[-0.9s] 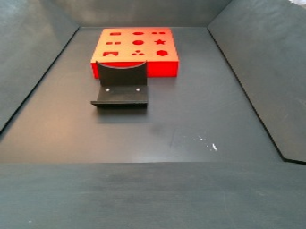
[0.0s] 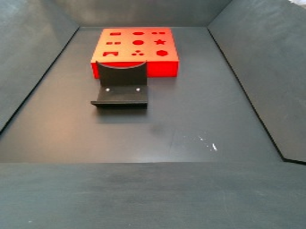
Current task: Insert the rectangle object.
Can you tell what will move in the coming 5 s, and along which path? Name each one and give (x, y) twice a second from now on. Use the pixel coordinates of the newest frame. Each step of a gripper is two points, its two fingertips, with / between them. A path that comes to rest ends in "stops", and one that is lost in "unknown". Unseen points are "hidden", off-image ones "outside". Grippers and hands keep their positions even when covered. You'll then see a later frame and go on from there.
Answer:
purple rectangular peg: hidden hidden (129, 7) (119, 9) (112, 11) (112, 12) (113, 13) (113, 15) stops
robot gripper: outside outside outside outside outside (104, 1)/(118, 1) (105, 3)/(119, 3) (105, 7)/(119, 6) (104, 9)/(118, 9) (105, 11)/(119, 10) (102, 8)/(117, 7)

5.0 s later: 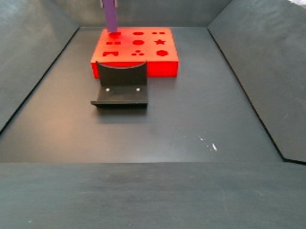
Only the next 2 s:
purple rectangular peg: (111, 15) (113, 15) (114, 18) (115, 20) (115, 26)
robot gripper: (102, 8)/(117, 7) (105, 6)/(119, 6) (106, 11)/(120, 11) (108, 16)/(121, 17) (109, 27)/(121, 27)

